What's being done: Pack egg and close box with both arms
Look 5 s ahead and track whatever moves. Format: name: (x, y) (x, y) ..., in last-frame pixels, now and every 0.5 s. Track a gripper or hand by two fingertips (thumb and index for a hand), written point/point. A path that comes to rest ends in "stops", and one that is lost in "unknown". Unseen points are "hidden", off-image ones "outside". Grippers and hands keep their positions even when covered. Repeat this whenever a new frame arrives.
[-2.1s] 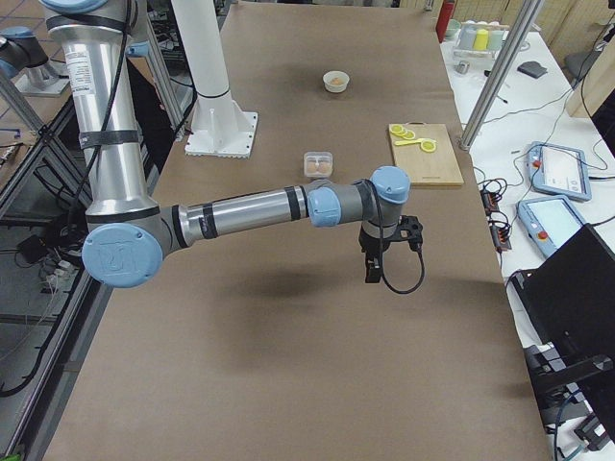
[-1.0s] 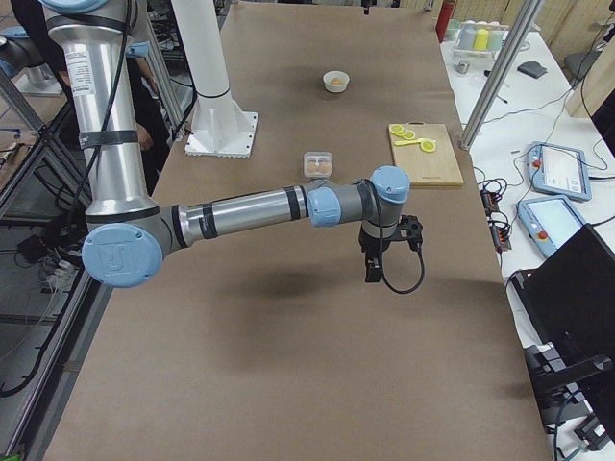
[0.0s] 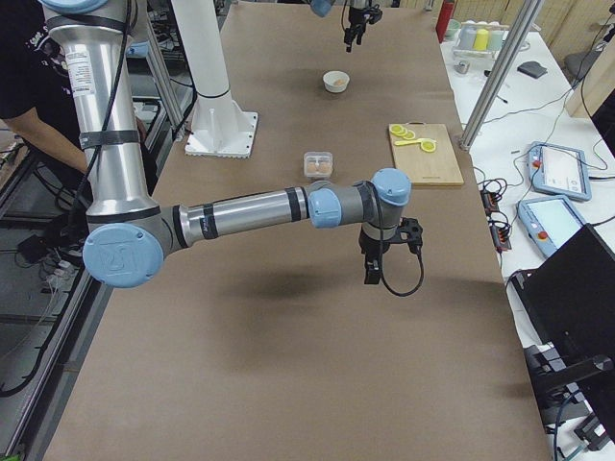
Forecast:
robot's left gripper: (356, 48)/(347, 55) (345, 65)/(336, 70) (341, 71)/(333, 77) (341, 75)/(333, 81) (342, 79)/(335, 84) (342, 81)/(335, 86) stops

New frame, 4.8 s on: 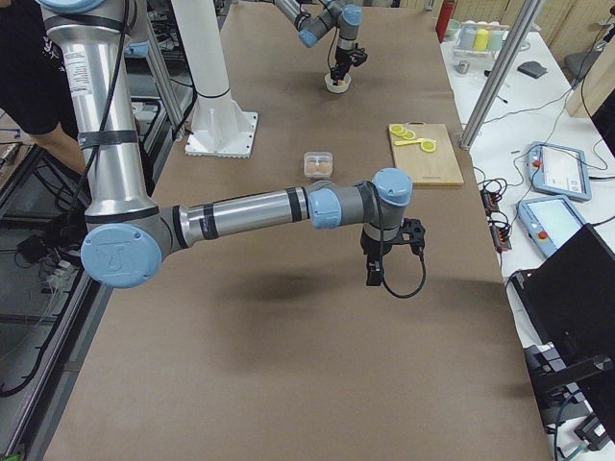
brown egg: (339, 83) (345, 78) (350, 79) (352, 91) (355, 104) (350, 117) (345, 128) (343, 133) (342, 139) (337, 144) (331, 148)
human hand on the left: outside outside outside outside (160, 122)/(157, 130) outside outside (74, 202)/(71, 210) (81, 199)/(79, 207) outside outside
human hand on the right: outside outside outside outside outside (146, 113)/(152, 123) (144, 128)/(148, 137) (140, 155)/(143, 163) (148, 166)/(155, 173) (147, 174)/(153, 181) (143, 181)/(148, 188)
robot's left gripper: (338, 85)/(333, 88) (341, 80)/(336, 83) (350, 77)/(344, 80) (355, 84)/(350, 87) (353, 105)/(349, 107) (345, 124)/(341, 126) (340, 134)/(336, 137) (340, 137)/(337, 141) (341, 141)/(337, 145) (332, 149)/(328, 153) (328, 152)/(324, 156)

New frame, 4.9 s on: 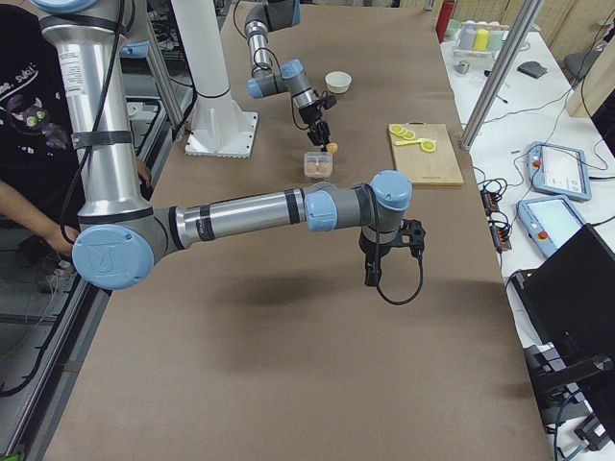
brown egg: (332, 148) (328, 153) (325, 157) hidden hidden hidden hidden hidden hidden (324, 159) (324, 159)
human hand on the left: outside outside (70, 278)/(67, 287) outside outside outside (104, 238)/(100, 247) (103, 239)/(99, 248) (102, 241)/(98, 249) (104, 240)/(99, 249) (108, 238)/(103, 247)
human hand on the right: (143, 181)/(148, 188) outside outside outside outside outside outside outside outside (119, 168)/(126, 175) (118, 173)/(125, 179)
robot's left gripper: (328, 151)/(324, 155) (326, 151)/(320, 156) (327, 146)/(318, 153) (347, 126)/(336, 132) (381, 82)/(373, 85) (400, 19)/(394, 21) outside outside outside stops
robot's right gripper: (367, 254)/(369, 284) (368, 254)/(369, 284) (368, 254)/(369, 284) (368, 255)/(369, 284) (371, 249)/(373, 278) (375, 208)/(383, 236) (349, 179)/(361, 202) (311, 174)/(322, 186) (300, 173)/(307, 178) (302, 163)/(306, 167) (307, 153)/(312, 158)

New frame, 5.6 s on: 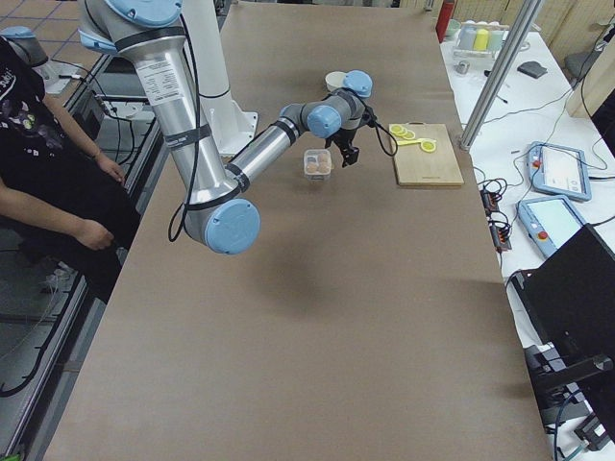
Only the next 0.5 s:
human hand on the left: (112, 236)/(108, 245) (49, 286)/(43, 297)
human hand on the right: (115, 179)/(123, 184) (111, 201)/(120, 208)
robot's right gripper: (329, 151)/(344, 168) (364, 177)/(377, 199)

